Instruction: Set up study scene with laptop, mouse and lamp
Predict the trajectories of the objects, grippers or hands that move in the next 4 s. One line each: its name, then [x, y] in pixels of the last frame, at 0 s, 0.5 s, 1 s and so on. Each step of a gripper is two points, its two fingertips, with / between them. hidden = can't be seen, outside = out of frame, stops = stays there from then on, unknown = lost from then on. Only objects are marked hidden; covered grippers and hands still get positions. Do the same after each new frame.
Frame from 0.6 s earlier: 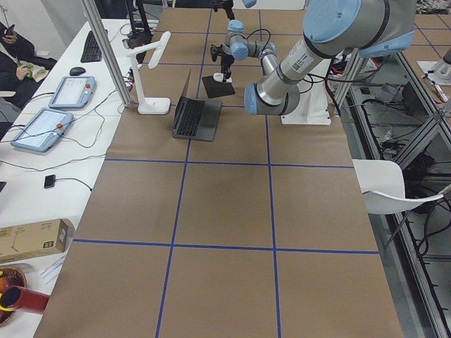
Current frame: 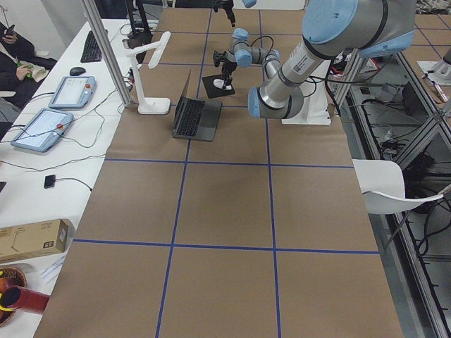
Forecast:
robot's left gripper: [224, 89]/[222, 82] [224, 88]/[222, 78] [227, 81]/[226, 70] [227, 90]/[228, 78] [212, 113]/[215, 101] [195, 144]/[201, 129] [177, 192]/[186, 173] [167, 253]/[179, 227] [172, 286]/[183, 257]
robot's right gripper: [235, 28]/[231, 20] [235, 28]/[231, 20] [232, 25]/[229, 18] [226, 20]/[226, 12] [221, 17]/[222, 9] [218, 17]/[219, 9] [218, 14]/[219, 7] [220, 12]/[220, 5] [221, 11]/[221, 4]

